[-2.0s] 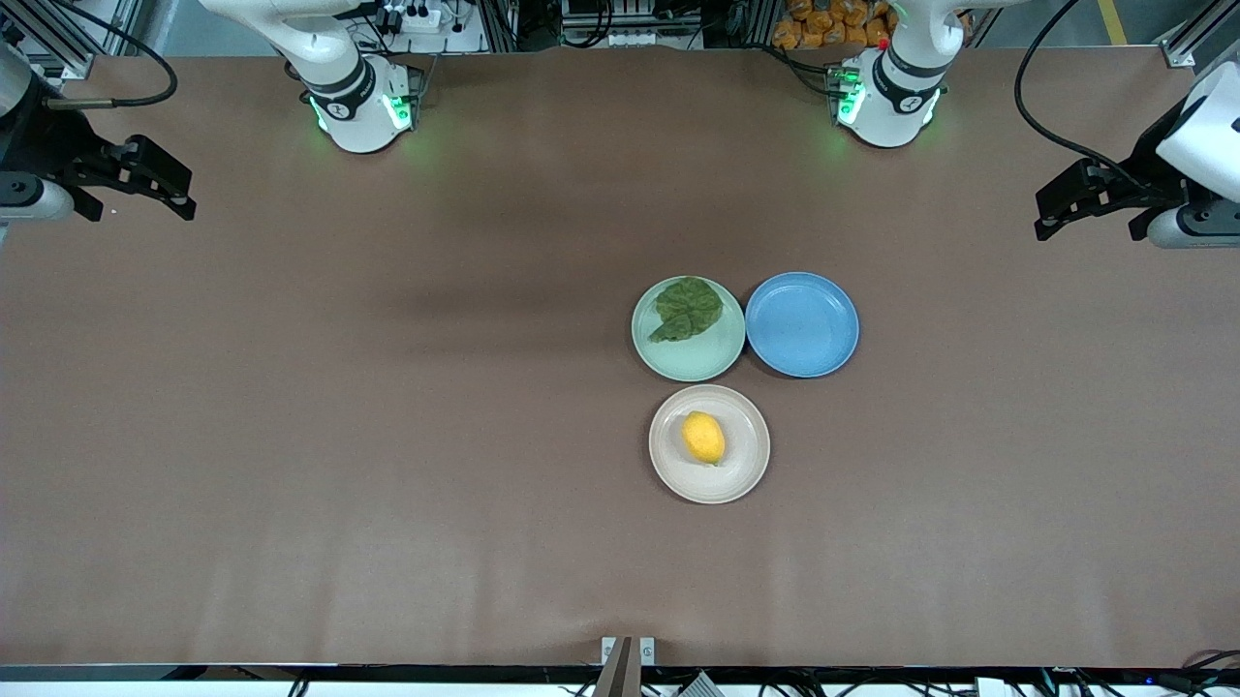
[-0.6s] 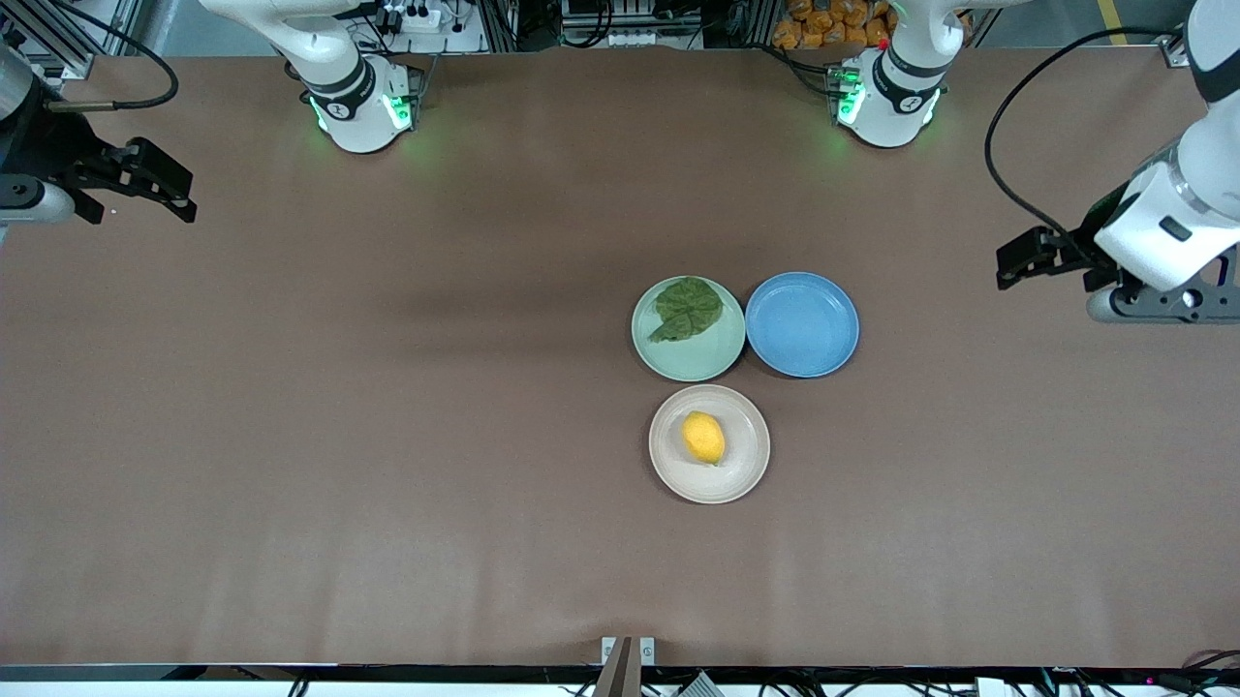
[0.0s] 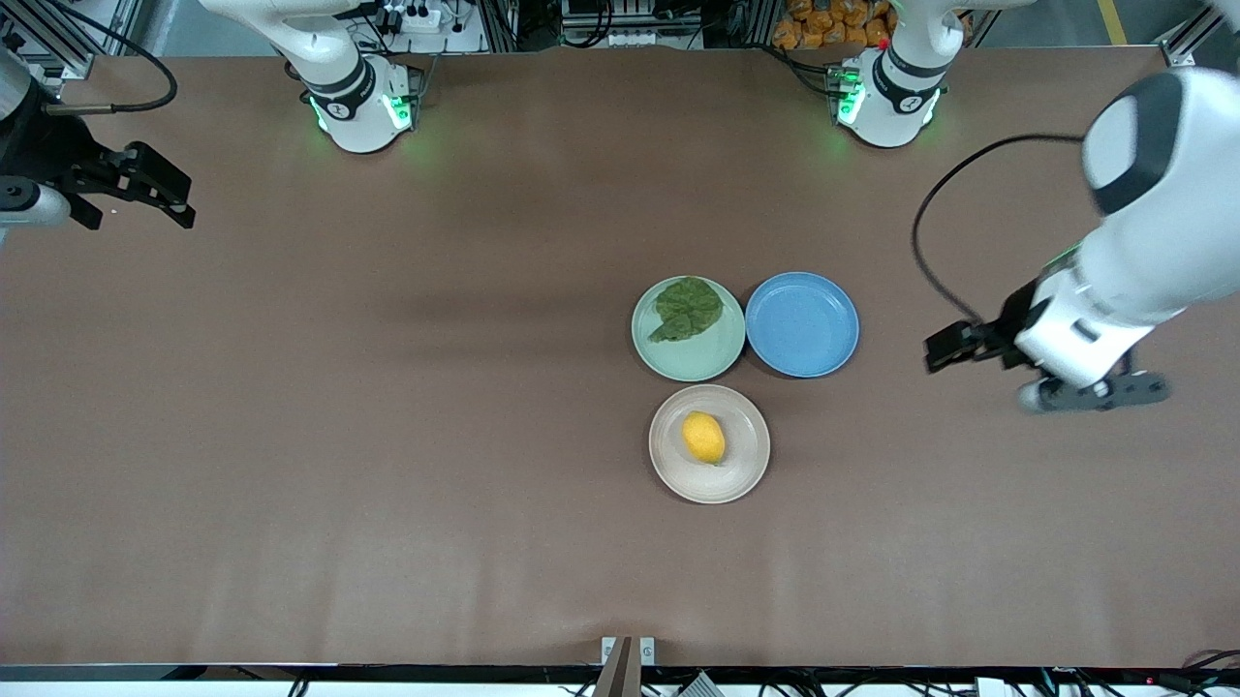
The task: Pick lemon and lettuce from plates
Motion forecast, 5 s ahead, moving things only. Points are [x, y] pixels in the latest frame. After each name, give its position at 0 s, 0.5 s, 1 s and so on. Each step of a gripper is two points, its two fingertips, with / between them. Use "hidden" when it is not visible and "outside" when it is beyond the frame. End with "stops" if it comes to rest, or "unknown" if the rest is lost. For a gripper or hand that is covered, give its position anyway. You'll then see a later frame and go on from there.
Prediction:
yellow lemon: [703, 438] [703, 438] [703, 438] [703, 438] [703, 438] [703, 439] [718, 442] [781, 422] [872, 406] [968, 396] [991, 383]
robot's left gripper: [932, 365]/[1001, 361] [813, 433]/[873, 424] [719, 454]/[772, 444] [696, 444]/[744, 428] [677, 443]/[724, 428] [680, 442]/[714, 429] [689, 447]/[722, 434] [756, 421]/[792, 407] [860, 411]/[897, 398] [955, 395]/[994, 387] [974, 379]/[1011, 374]
robot's right gripper: [104, 222]/[189, 221] [104, 223]/[189, 222] [105, 225]/[190, 223] [105, 224]/[190, 223] [107, 222]/[191, 220] [108, 222]/[193, 220] [162, 225]/[243, 227] [331, 257]/[404, 266] [512, 286]/[573, 303] [628, 288]/[682, 304] [655, 309]/[705, 321]

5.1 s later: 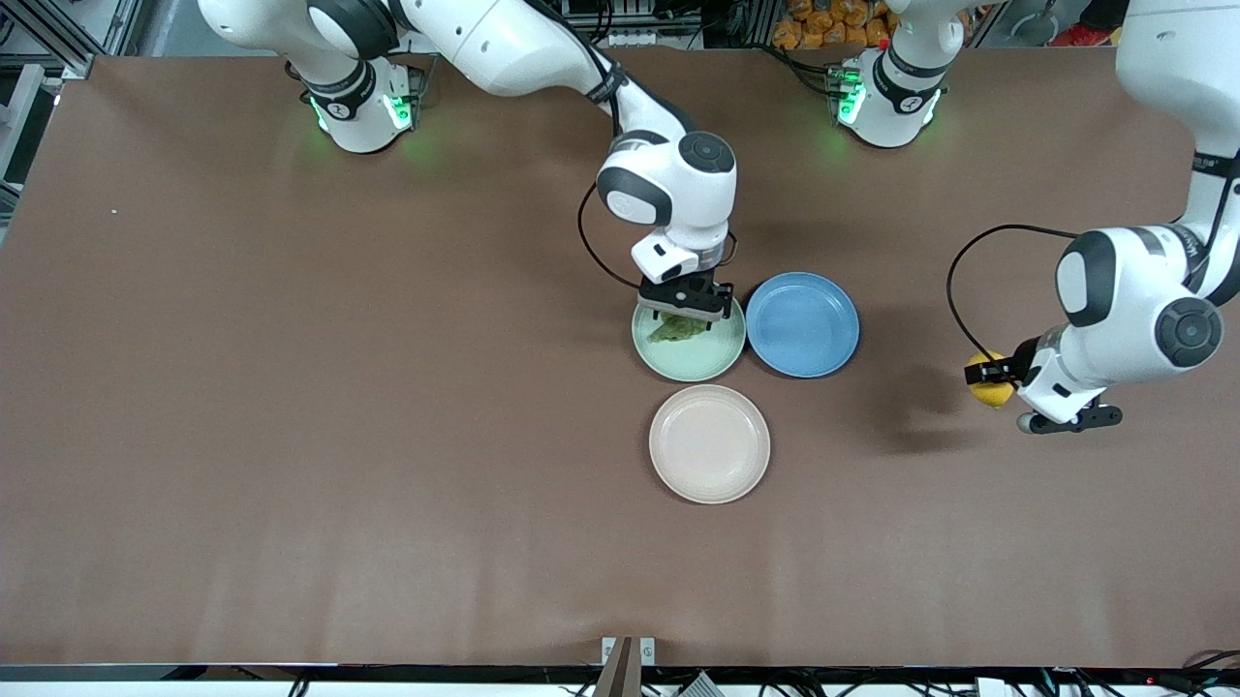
green lettuce leaf: [686, 310] [686, 310] [686, 311] [686, 314] [681, 319] [662, 320] [624, 320] [522, 336] [374, 366] [272, 386] [250, 398]
robot's left gripper: [970, 378]/[1007, 373] [956, 385]/[991, 380] [951, 394]/[1001, 388] [931, 414]/[987, 413] [929, 420]/[987, 416] [941, 414]/[1001, 409] [965, 367]/[1029, 360] [983, 328]/[1052, 322] [1009, 299]/[1084, 291] [1037, 272]/[1118, 267] [1051, 263]/[1134, 259]
robot's right gripper: [657, 317]/[706, 327] [659, 333]/[695, 340] [664, 332]/[694, 337] [673, 339]/[678, 340] [669, 351]/[670, 351] [649, 353]/[650, 354] [603, 354]/[604, 355] [491, 375]/[492, 375] [330, 413]/[331, 414] [235, 426]/[236, 427] [210, 430]/[211, 430]

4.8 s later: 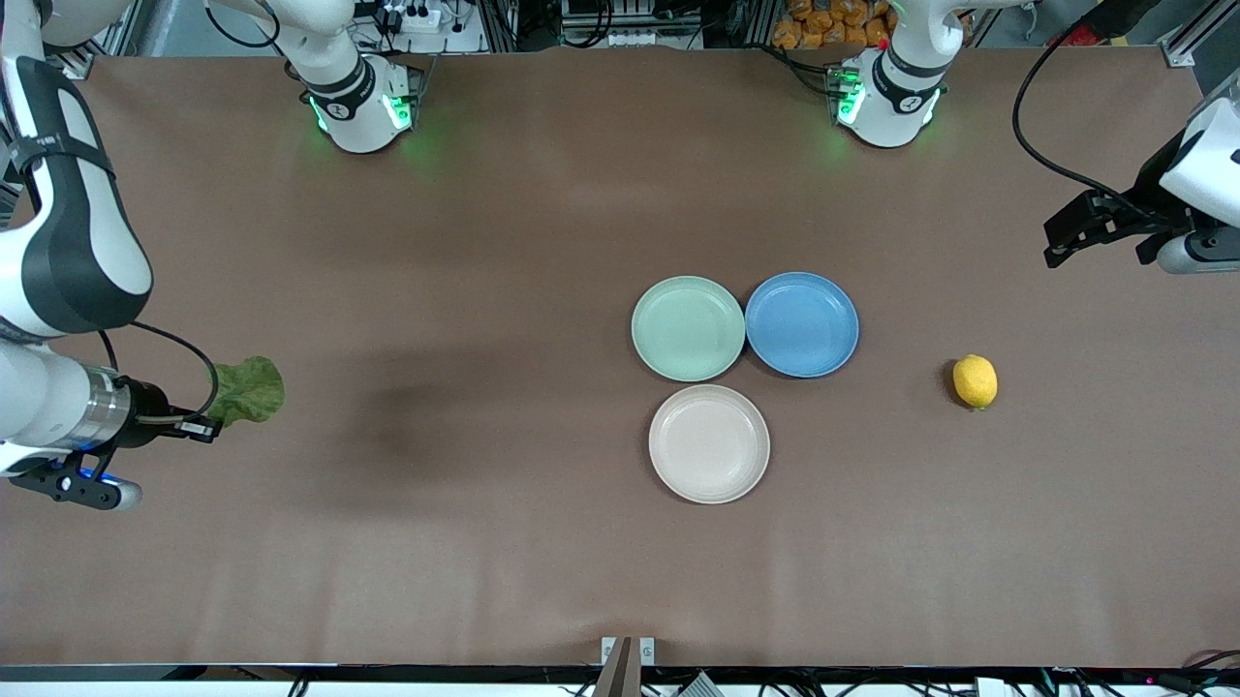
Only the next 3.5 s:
green lettuce leaf: [246, 391] [258, 411] [281, 422] [287, 427] stops
robot's right gripper: [214, 427]/[215, 428] [225, 442]/[226, 442] [246, 451]/[247, 451] [229, 454]/[260, 462] [176, 460]/[238, 472] [142, 417]/[212, 423] [40, 347]/[119, 350] outside/[86, 297]

